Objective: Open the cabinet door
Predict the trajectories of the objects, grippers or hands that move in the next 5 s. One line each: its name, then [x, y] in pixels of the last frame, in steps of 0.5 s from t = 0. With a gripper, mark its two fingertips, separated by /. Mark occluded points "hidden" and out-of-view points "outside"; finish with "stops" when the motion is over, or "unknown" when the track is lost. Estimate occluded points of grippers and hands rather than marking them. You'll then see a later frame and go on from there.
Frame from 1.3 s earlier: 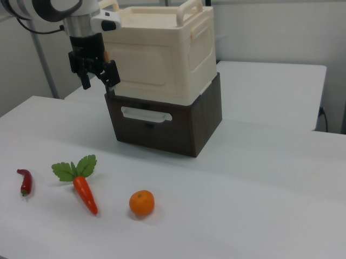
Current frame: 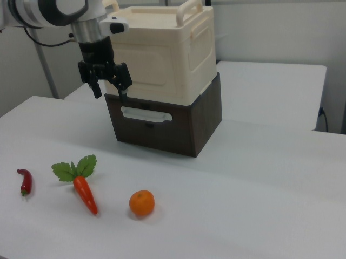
cream cabinet door with orange handle: [138, 70] [138, 70] [138, 70] [138, 70] [138, 70] [138, 70] [138, 70] [138, 70] [138, 70] [139, 71] [145, 75]
gripper: [125, 102]/[101, 98] [123, 102]/[99, 99] [119, 97]/[95, 94] [114, 84]/[90, 81] [114, 69]/[92, 68] [113, 66]/[96, 65] [109, 66]/[99, 66] [110, 65]/[105, 66] [109, 65]/[106, 65] [105, 70]/[101, 70] [104, 78]/[101, 79]

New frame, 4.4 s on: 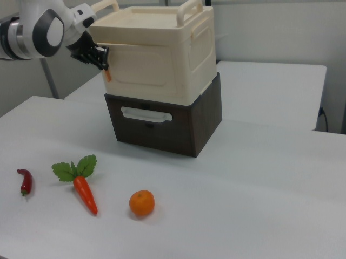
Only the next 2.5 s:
cream cabinet door with orange handle: [137, 71] [144, 74] [150, 78] [154, 84] [157, 87] [161, 89]
gripper: [107, 68]/[103, 68] [103, 76]/[99, 76] [123, 90]/[108, 90] [134, 102]/[103, 99] [131, 112]/[103, 103] [105, 103]/[79, 98]

